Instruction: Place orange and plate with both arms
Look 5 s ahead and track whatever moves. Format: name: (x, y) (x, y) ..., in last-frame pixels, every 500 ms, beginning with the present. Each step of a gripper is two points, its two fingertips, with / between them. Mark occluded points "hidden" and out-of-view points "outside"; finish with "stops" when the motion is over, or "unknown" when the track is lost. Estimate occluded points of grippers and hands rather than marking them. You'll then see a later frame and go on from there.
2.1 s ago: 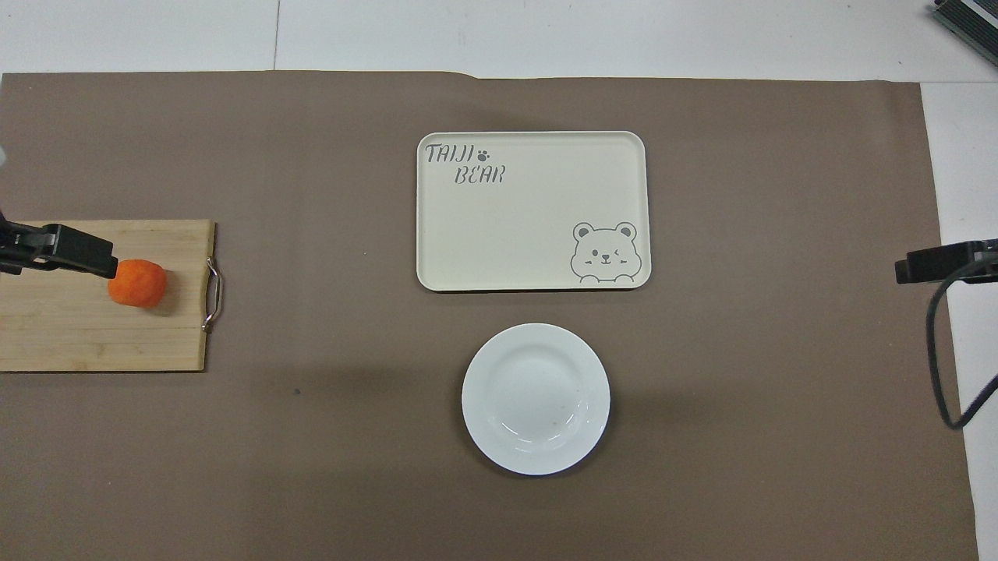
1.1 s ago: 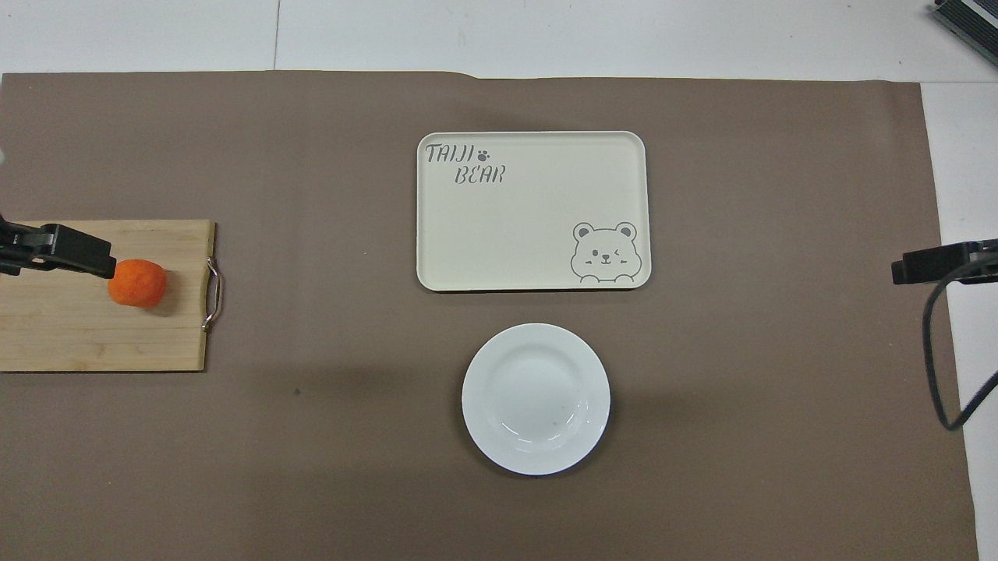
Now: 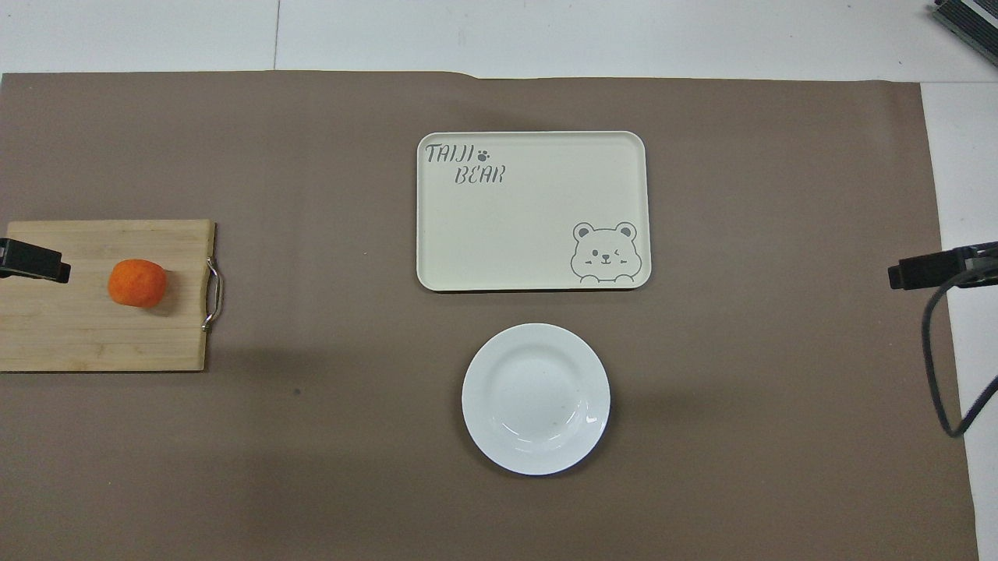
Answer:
orange: (137, 284) (137, 284) (137, 284) (137, 284) (137, 284) (105, 269) (84, 251) (116, 249) (201, 255) (284, 273) (390, 298)
robot's left gripper: (57, 271)/outside (106, 280)/(36, 276) (141, 277)/(79, 273) (153, 282)/(96, 276) (164, 290)/(122, 285) (132, 269)/(86, 267) (99, 263)/(43, 261) (125, 259)/(67, 255) (252, 266)/(194, 266) (372, 289)/(315, 296) (488, 333)/(439, 344)

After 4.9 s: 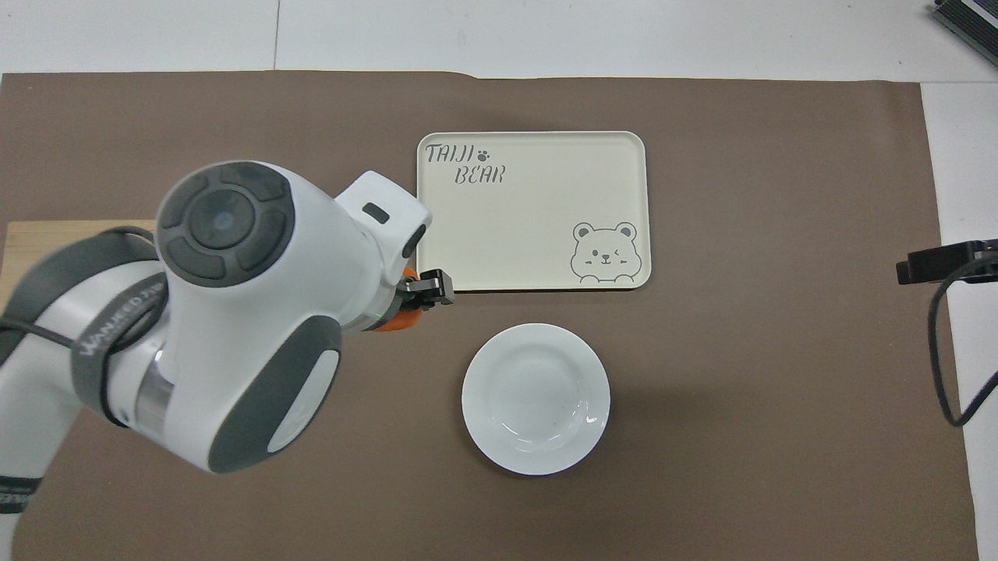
orange: (390, 298) hidden hidden hidden (535, 399) stops
robot's left gripper: (466, 320)/(416, 331) (531, 376)/(486, 385) (542, 387)/(500, 395) (548, 377)/(493, 388) (474, 318)/(414, 336) (354, 274)/(289, 285) (228, 262)/(160, 264) (136, 254)/(59, 250) (116, 247)/(32, 249) stops
robot's right gripper: (975, 272)/(891, 275) (972, 273)/(889, 276) (964, 275)/(881, 280) (961, 277)/(879, 281) (883, 290)/(816, 292) (761, 311)/(716, 312) (655, 335)/(620, 336) (631, 360)/(604, 362) (605, 385)/(579, 384) (597, 396)/(572, 395) (582, 396)/(566, 395)

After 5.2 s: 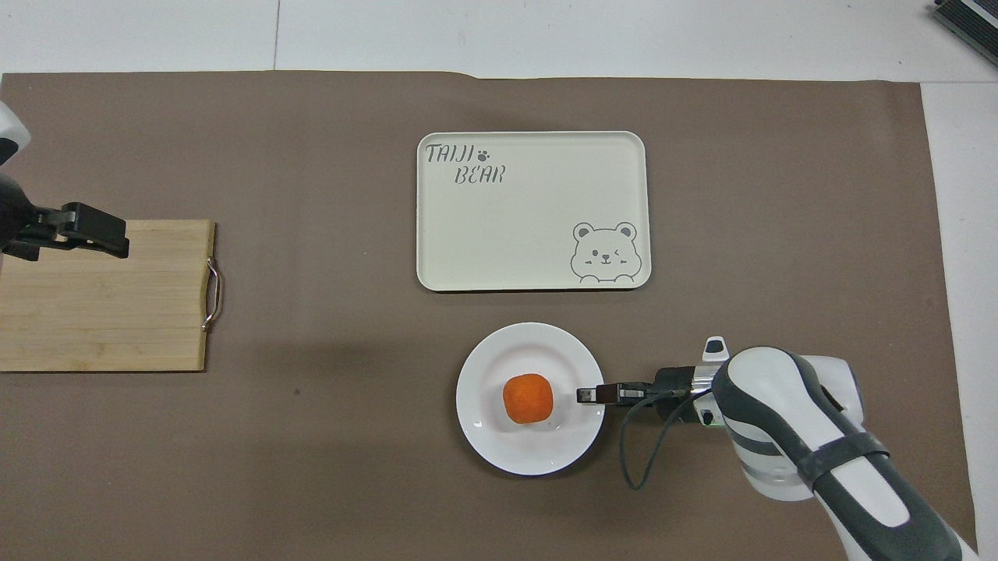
orange: (527, 397) (488, 361) (486, 333) (494, 259) (497, 195) (500, 202) (501, 211) stops
white round plate: (530, 397) (519, 374) (515, 329) (524, 259) (527, 199) (529, 205) (529, 212) stops
robot's left gripper: (116, 246)/(32, 249) (116, 246)/(32, 249) (120, 246)/(36, 249) (125, 246)/(40, 247) (107, 242)/(16, 243) (97, 243)/(5, 245) stops
robot's right gripper: (576, 396)/(569, 395) (566, 373)/(565, 373) (565, 331)/(564, 331) (576, 262)/(575, 262) (574, 212)/(573, 211) (573, 215)/(572, 214) (573, 224)/(572, 223) (586, 230)/(571, 219) (626, 218)/(591, 207) (707, 199)/(658, 202) (808, 227)/(752, 224)

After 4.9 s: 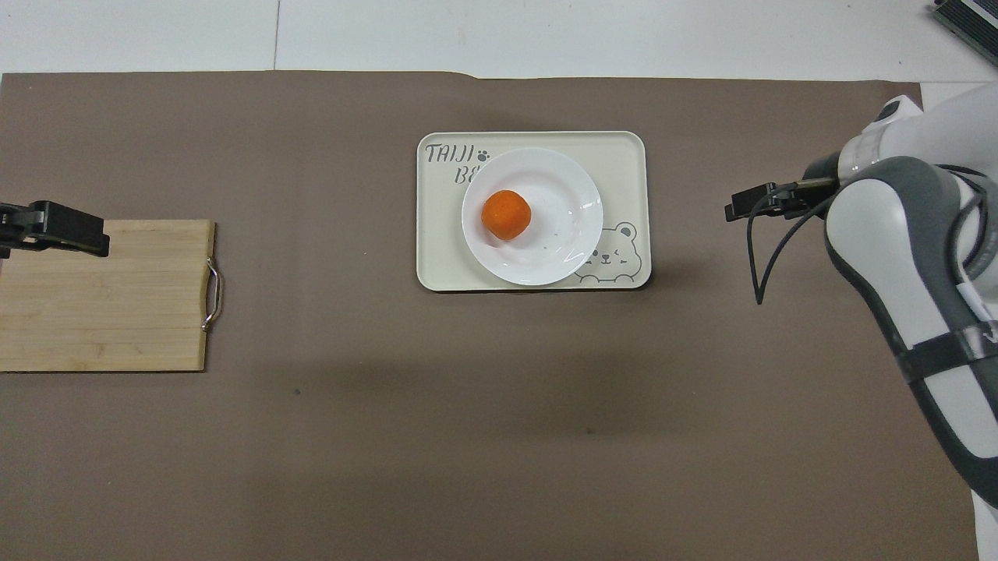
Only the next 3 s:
robot's right gripper: (790, 220)/(736, 219) (864, 240)/(800, 234) (920, 271)/(842, 255) (959, 287)/(880, 282) (981, 277)/(898, 277) (959, 272)/(876, 276) (955, 273)/(873, 277)

